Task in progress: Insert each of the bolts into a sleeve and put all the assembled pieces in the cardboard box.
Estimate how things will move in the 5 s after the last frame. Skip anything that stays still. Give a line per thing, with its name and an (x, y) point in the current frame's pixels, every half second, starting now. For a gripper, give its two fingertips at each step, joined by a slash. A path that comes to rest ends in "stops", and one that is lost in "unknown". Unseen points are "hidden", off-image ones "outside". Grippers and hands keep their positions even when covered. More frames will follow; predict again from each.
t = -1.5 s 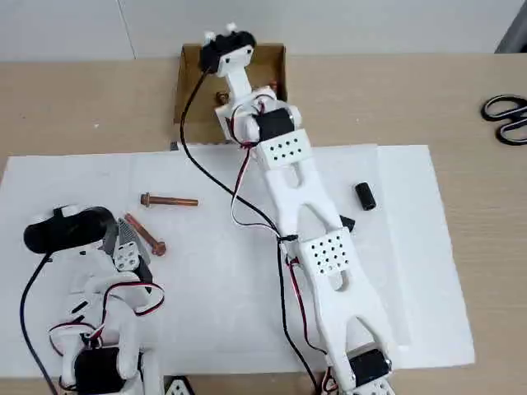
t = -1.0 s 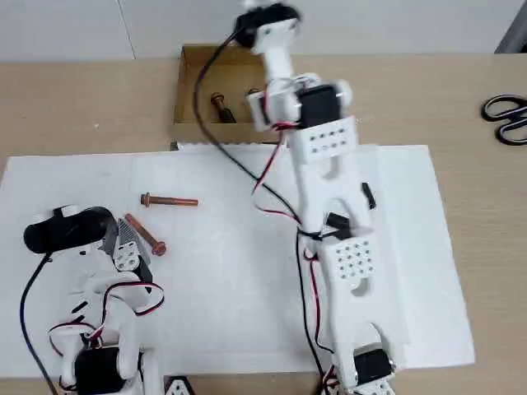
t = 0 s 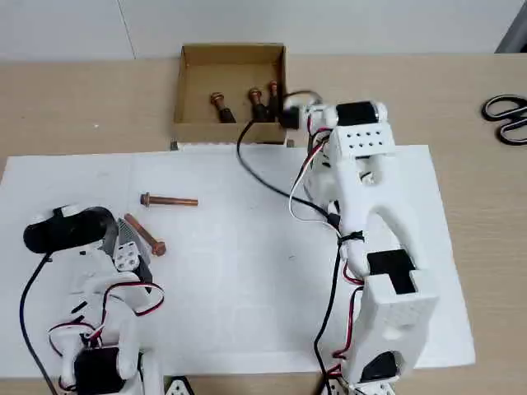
left gripper: (115, 218)/(120, 218) (115, 218)/(120, 218) (115, 218)/(120, 218) (115, 218)/(120, 218) (115, 218)/(120, 218) (115, 218)/(120, 218) (119, 221)/(124, 221) (110, 212)/(115, 211) (108, 201)/(114, 201) (112, 185)/(120, 184) (116, 178)/(127, 174)
right gripper: (311, 197)/(338, 189) (318, 209)/(344, 200) (324, 221)/(351, 210) (325, 228)/(352, 216) (328, 230)/(353, 217) (331, 229)/(343, 216) (335, 214)/(347, 203) (344, 231)/(356, 221) (354, 256)/(367, 247) (353, 269)/(366, 260) (354, 270)/(367, 261)

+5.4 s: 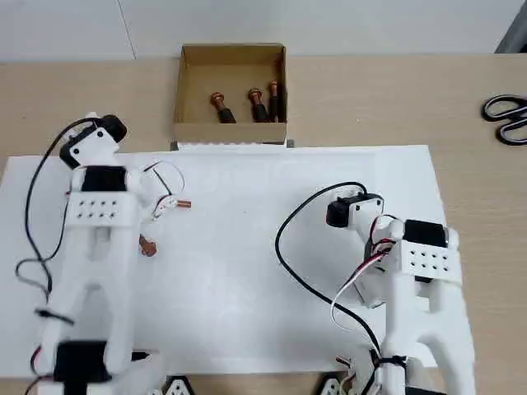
copper bolt: (162, 202) (162, 202) (162, 202) (162, 202) (162, 202) (162, 203) (156, 191) (148, 175) (143, 153) (157, 135) (160, 174)
left gripper: (126, 201)/(141, 188) (136, 209)/(159, 184) (136, 206)/(157, 181) (136, 204)/(155, 178) (142, 211)/(159, 188) (149, 210)/(158, 197) (144, 193)/(152, 183) (135, 174)/(144, 165) (131, 147)/(140, 141) (147, 124)/(158, 119) (149, 154)/(162, 152)
right gripper: (361, 271)/(375, 262) (366, 271)/(380, 262) (365, 274)/(378, 265) (363, 278)/(377, 269) (363, 279)/(376, 270) (363, 279)/(376, 270) (366, 268)/(380, 259) (370, 255)/(384, 246) (368, 241)/(382, 233) (357, 243)/(372, 233) (360, 242)/(375, 233)

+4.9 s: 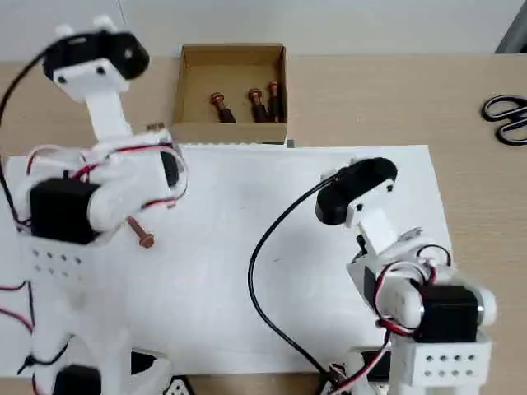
copper bolt: (162, 165) (150, 210) (146, 211) (154, 205) (193, 210) (212, 223) (217, 230) (222, 240) (227, 250) (231, 252) (234, 254)
black sleeve: (365, 244) hidden (337, 216) (272, 238) (238, 258) stops
left gripper: (152, 142)/(164, 139) (140, 204)/(156, 203) (137, 206)/(154, 200) (140, 200)/(156, 190) (176, 204)/(195, 193) (198, 214)/(214, 206) (203, 218)/(221, 212) (209, 230)/(228, 227) (217, 243)/(237, 241) (224, 247)/(243, 245) (223, 242)/(248, 245)
right gripper: (359, 245)/(374, 235) (363, 228)/(382, 225) (329, 222)/(347, 215) (264, 246)/(281, 235) (230, 266)/(246, 253) stops

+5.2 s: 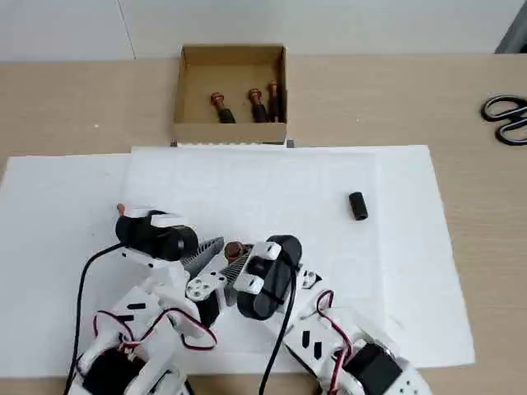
copper bolt: (236, 256) (248, 250) (265, 234) (289, 204) (314, 175) (305, 124) (273, 80) (253, 78) (248, 93) (245, 105) (245, 105)
black sleeve: (240, 259) (250, 255) (266, 240) (290, 210) (314, 180) (306, 129) (274, 85) (256, 77) hidden hidden (247, 114)
left gripper: (222, 239)/(251, 245) (188, 223)/(203, 225) (162, 214)/(169, 213) (147, 214)/(154, 213) (132, 213)/(139, 212) (126, 213)/(133, 212) stops
right gripper: (231, 267)/(248, 254) (242, 262)/(259, 249) (258, 246)/(275, 234) (282, 214)/(298, 205) (305, 182)/(322, 177) (297, 131)/(314, 127) (266, 86)/(281, 82) (246, 83)/(262, 78) (241, 97)/(259, 92) (240, 110)/(261, 103) (258, 112)/(279, 106)

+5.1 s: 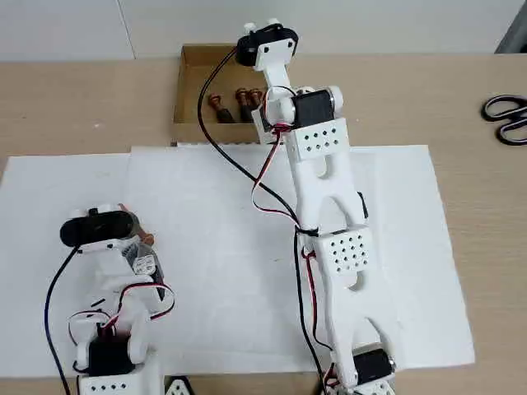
white paper sheet: (249, 249) (249, 249) (249, 249) (249, 249) (249, 249) (249, 249) (240, 249) (235, 249) stops
left gripper: (126, 213)/(133, 212) (125, 212)/(132, 211) (124, 211)/(131, 211) (124, 211)/(131, 211) (124, 211)/(131, 211) (124, 211)/(131, 211) (124, 211)/(131, 211) (115, 205)/(121, 204) (99, 193)/(105, 192) (97, 192)/(104, 194) (98, 194)/(106, 200)
right gripper: (262, 113)/(282, 107) (297, 156)/(318, 147) (326, 192)/(349, 181) (334, 204)/(358, 191) (344, 217)/(366, 199) (348, 214)/(366, 203) (342, 208)/(358, 200) (357, 217)/(373, 210) (392, 235)/(407, 230) (400, 246)/(415, 241) (401, 255)/(417, 251)

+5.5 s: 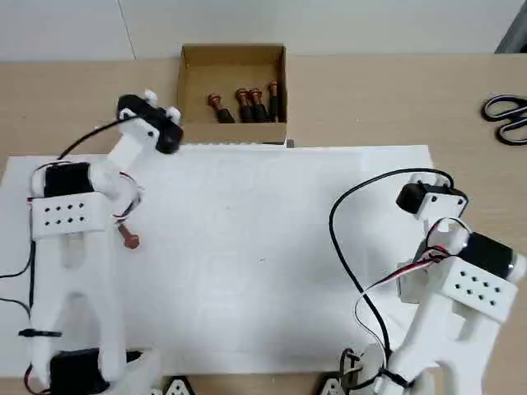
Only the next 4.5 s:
left gripper: (99, 196)/(109, 205) (102, 204)/(108, 218) (104, 212)/(107, 232) (106, 216)/(107, 237) (107, 217)/(106, 239) (110, 218)/(107, 241) (115, 220)/(108, 242) (121, 227)/(114, 236) (129, 224)/(125, 233) (143, 222)/(142, 231)

